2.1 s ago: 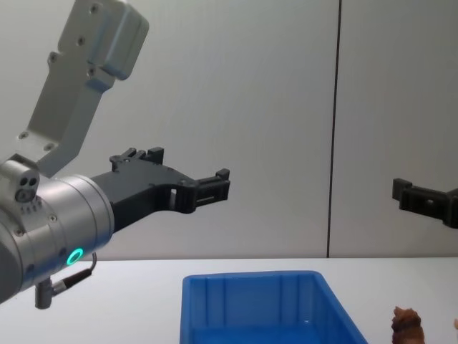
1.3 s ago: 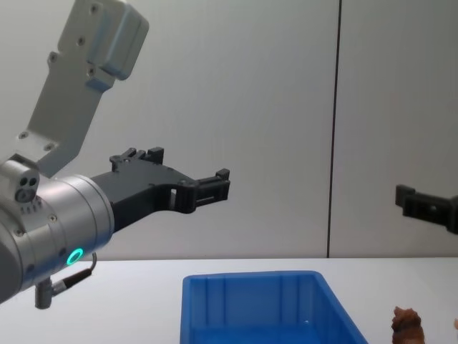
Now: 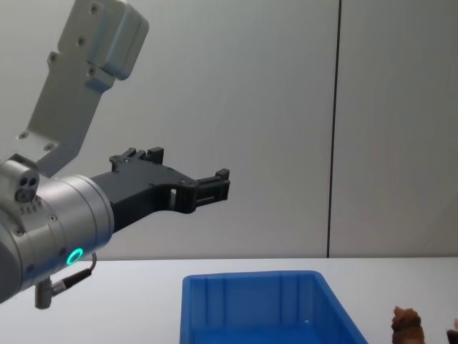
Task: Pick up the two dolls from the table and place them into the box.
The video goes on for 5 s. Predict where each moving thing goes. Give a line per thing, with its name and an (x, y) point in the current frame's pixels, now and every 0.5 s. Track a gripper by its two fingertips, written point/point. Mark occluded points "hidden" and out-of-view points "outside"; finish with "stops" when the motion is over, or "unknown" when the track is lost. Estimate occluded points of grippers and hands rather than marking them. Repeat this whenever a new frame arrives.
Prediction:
pink toy pig: (457, 334) (457, 334) (457, 335) (456, 315) (444, 249) (381, 223) hidden hidden hidden hidden hidden
right gripper: (453, 338)/(457, 315) outside outside (456, 337)/(457, 322) (433, 269)/(457, 253) (370, 243)/(396, 228) (307, 258)/(341, 238) (285, 279)/(329, 253) (332, 294)/(382, 268) (381, 320)/(433, 301) (391, 340)/(445, 337)

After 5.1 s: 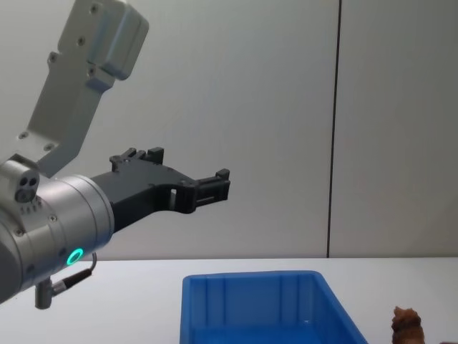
brown toy lion: (409, 338) (403, 338) (397, 299) (361, 255) (311, 241) (290, 338) stops
left gripper: (157, 153)/(224, 175) (157, 153)/(224, 175) (157, 153)/(224, 175) (157, 153)/(224, 175) (157, 153)/(224, 175) (157, 153)/(224, 175) (157, 153)/(224, 175) (141, 168)/(209, 189) (99, 215)/(169, 237) (75, 267)/(143, 291) (70, 312)/(134, 338)
right gripper: (394, 343)/(447, 343) outside (399, 312)/(419, 301) (366, 285)/(387, 272) (314, 250)/(339, 236) (290, 262)/(329, 241) (328, 270)/(375, 243) (357, 277)/(405, 249) (368, 280)/(416, 252) (371, 280)/(419, 253) (372, 281)/(420, 253)

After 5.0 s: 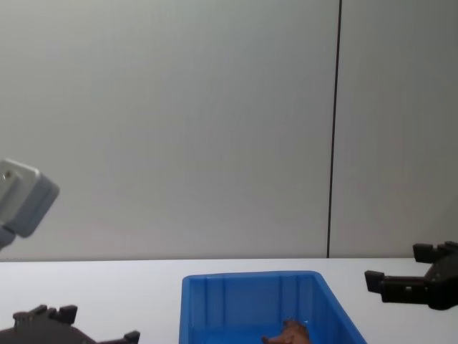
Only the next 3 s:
small blue toy: hidden hidden hidden hidden (112, 310) (184, 326) (242, 338)
left gripper: (70, 312)/(134, 338) outside outside outside (100, 306)/(130, 316) (156, 269)/(192, 282) (201, 239)/(243, 255)

